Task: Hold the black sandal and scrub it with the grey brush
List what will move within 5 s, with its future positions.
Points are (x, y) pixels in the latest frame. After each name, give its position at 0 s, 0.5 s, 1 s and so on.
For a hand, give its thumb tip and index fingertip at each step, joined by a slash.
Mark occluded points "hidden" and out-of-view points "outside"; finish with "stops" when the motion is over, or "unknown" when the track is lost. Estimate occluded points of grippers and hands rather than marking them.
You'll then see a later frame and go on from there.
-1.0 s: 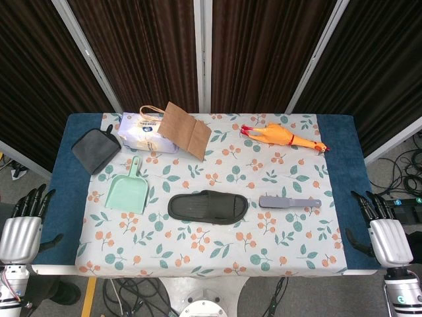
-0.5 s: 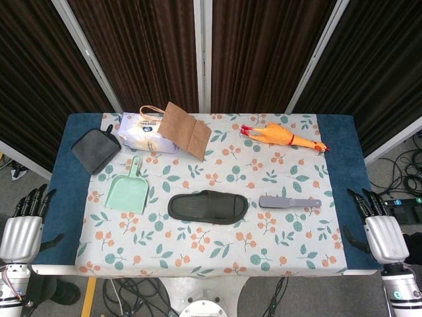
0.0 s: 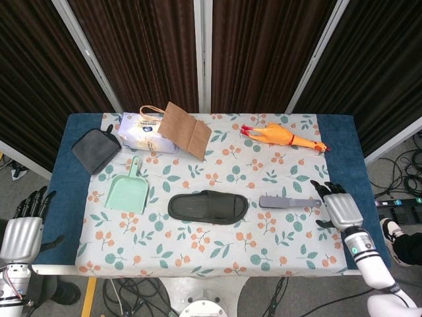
grey brush: (289, 202) (289, 202) (289, 202) (287, 201) (282, 200) (279, 190) (258, 183) (242, 192) (235, 195) (249, 193) (231, 198)
left robot hand: (64, 236)/(55, 192) (63, 237)/(54, 192) (61, 236)/(53, 192) (59, 236)/(49, 192) (66, 232)/(56, 188) (105, 219)/(104, 176) (160, 219)/(177, 183) (178, 220)/(195, 189) (184, 219)/(201, 191) stops
right robot hand: (316, 221)/(311, 180) (305, 216)/(301, 193) (298, 216)/(296, 199) (291, 212)/(292, 200) (286, 205)/(289, 197) (285, 194)/(287, 187) (269, 185)/(267, 176) (254, 194)/(250, 185) (247, 197)/(242, 188) (261, 192)/(256, 184) (245, 195)/(239, 186)

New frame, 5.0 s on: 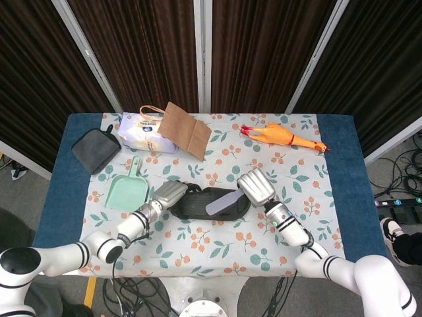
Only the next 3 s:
grey brush: (231, 198) (247, 192) (243, 194) (237, 197) (260, 187) (272, 188) (272, 188)
left robot hand: (184, 218)/(201, 190) (182, 219)/(200, 191) (182, 219)/(200, 191) (181, 218)/(199, 191) (176, 217)/(194, 187) (160, 210)/(178, 170) (130, 200)/(134, 157)
right robot hand: (245, 195)/(239, 186) (258, 189)/(253, 180) (255, 190)/(249, 180) (249, 192)/(243, 182) (273, 184)/(268, 174) (284, 187)/(281, 177) (283, 190)/(279, 177)

